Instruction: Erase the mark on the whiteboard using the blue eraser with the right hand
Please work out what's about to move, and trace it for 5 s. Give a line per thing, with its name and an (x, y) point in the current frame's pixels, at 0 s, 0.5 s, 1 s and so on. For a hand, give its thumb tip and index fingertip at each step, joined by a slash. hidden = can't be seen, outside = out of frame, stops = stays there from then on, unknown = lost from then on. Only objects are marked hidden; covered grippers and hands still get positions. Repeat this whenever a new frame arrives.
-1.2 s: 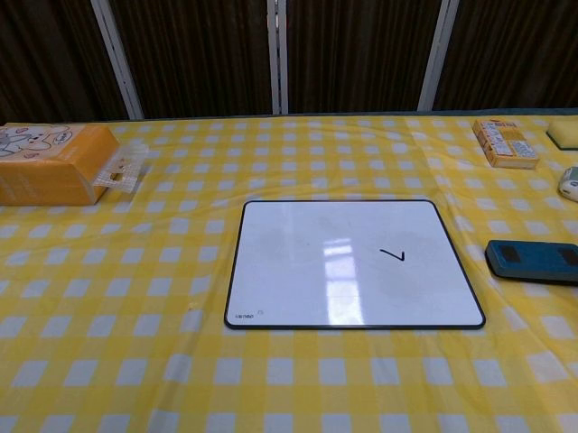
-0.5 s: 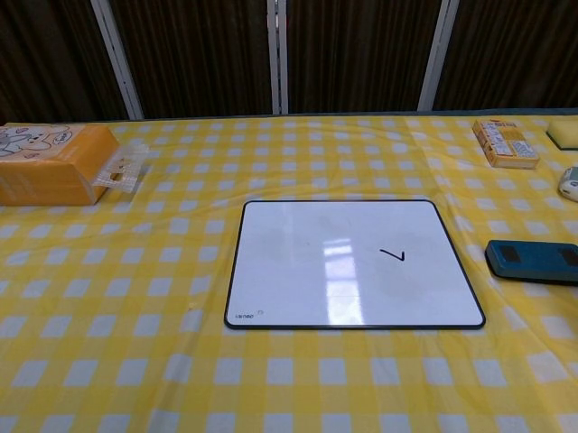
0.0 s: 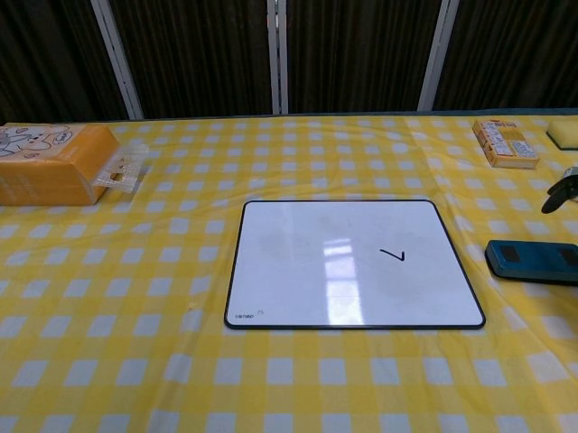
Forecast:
blue eraser: (538, 262) (538, 262) (538, 262) (538, 262) (538, 261) (523, 241) (469, 218) (378, 219) (332, 235) (343, 246) (394, 237)
right hand: (576, 263)/(544, 212) (551, 269)/(515, 218) (537, 275)/(508, 230) (532, 277)/(508, 235) (532, 277)/(510, 241) (517, 258)/(498, 221) (463, 236)/(446, 195) (369, 238)/(356, 196) (322, 253)/(312, 213) (333, 262)/(325, 226) (384, 254)/(376, 217)

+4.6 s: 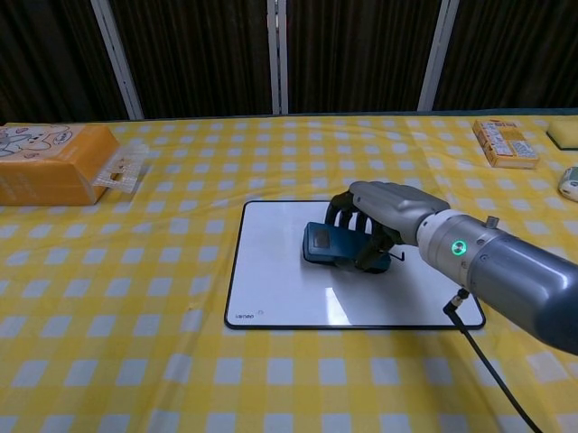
blue eraser: (347, 247) (406, 235) (365, 251) (365, 250) (394, 239) (362, 261) (366, 255) (437, 223) (495, 207) (535, 229) (533, 247)
right hand: (336, 263)/(328, 227) (396, 252)/(387, 215) (355, 269)/(346, 232) (354, 267)/(346, 231) (383, 254)/(376, 219) (350, 277)/(342, 241) (354, 272)/(346, 236) (427, 238)/(418, 203) (485, 223)/(472, 187) (527, 246)/(509, 207) (555, 236)/(541, 187)

